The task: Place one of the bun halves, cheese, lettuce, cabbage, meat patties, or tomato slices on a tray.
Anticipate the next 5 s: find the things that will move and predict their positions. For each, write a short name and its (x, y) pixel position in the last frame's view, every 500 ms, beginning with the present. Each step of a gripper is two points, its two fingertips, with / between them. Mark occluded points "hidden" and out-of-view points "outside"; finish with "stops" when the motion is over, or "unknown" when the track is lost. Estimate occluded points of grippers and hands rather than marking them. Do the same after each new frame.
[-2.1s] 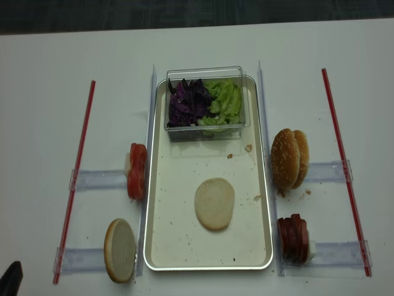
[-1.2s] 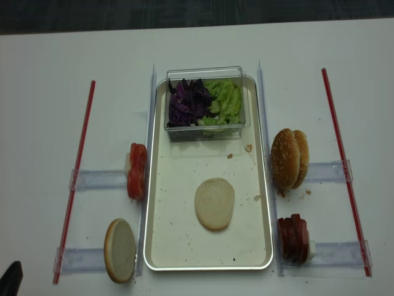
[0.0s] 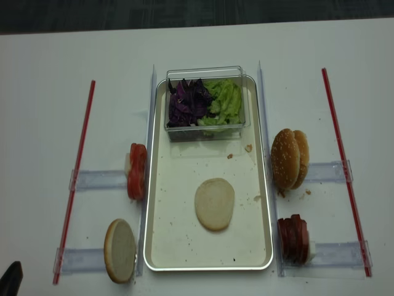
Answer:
right gripper: outside outside outside (392, 248)/(393, 248) (391, 243)/(393, 243) (375, 204)/(388, 203) (355, 155)/(379, 154) (334, 106)/(371, 104) (324, 92)/(363, 89) (322, 94)/(361, 93) (310, 96)/(350, 95)

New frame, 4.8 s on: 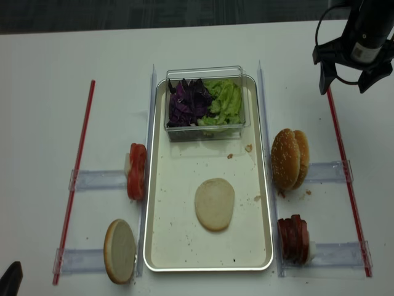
right gripper: (322, 94)/(361, 93) (298, 98)/(337, 96) (271, 102)/(310, 101) (239, 103)/(276, 101) (213, 104)/(249, 102) (207, 108)/(243, 107) (206, 108)/(241, 107) (204, 109)/(239, 108) (205, 112)/(237, 110) (208, 115)/(237, 114) (218, 115)/(223, 114)

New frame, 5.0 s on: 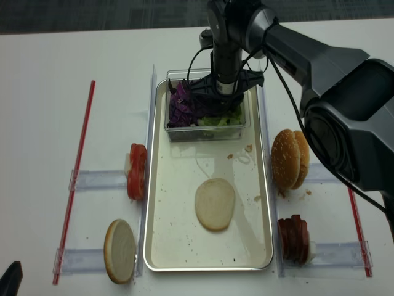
large green lettuce leaf: (224, 102) (224, 102) (222, 102) (220, 102) (214, 95) (212, 87) (211, 87) (215, 99) (214, 117) (213, 142) (209, 171)
small green lettuce scrap: hidden (209, 90) (207, 84) (207, 82) hidden (200, 64) (201, 64) (201, 64) hidden (201, 64) hidden
right gripper: (218, 115)/(223, 114) (217, 106)/(222, 105) (217, 98)/(222, 97) (216, 96)/(221, 95) (212, 88)/(217, 87) (211, 78)/(216, 78) (212, 77)/(217, 77) (214, 88)/(219, 88) (213, 107)/(218, 107) (214, 131)/(219, 131) (209, 164)/(214, 164)

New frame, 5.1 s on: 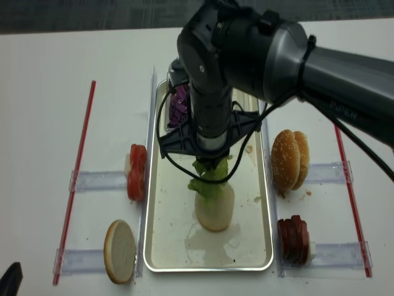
large green lettuce leaf: (209, 175) (211, 196) (211, 207) (212, 209) (214, 211) (216, 211) (217, 211) (217, 209) stops
right gripper: (209, 170)/(214, 170) (210, 187)/(215, 187) (210, 197)/(215, 196) (210, 201)/(215, 200) (211, 204)/(217, 203) (212, 205)/(221, 203) (209, 206)/(226, 201) (202, 204)/(235, 195) (199, 202)/(239, 192) (200, 196)/(240, 186) (206, 152)/(244, 146)

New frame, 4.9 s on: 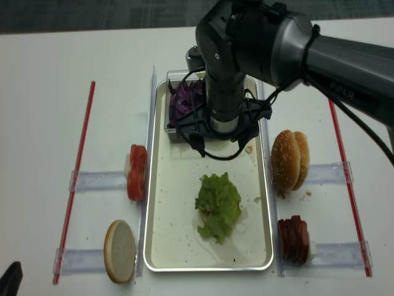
right gripper: (203, 157)/(241, 150) (220, 126)/(256, 121) (237, 95)/(271, 91) (263, 73)/(296, 69) (295, 61)/(328, 60) (314, 71)/(346, 72) (326, 102)/(359, 100) (343, 150)/(379, 150) (363, 200)/(393, 201) (384, 241)/(393, 242) outside

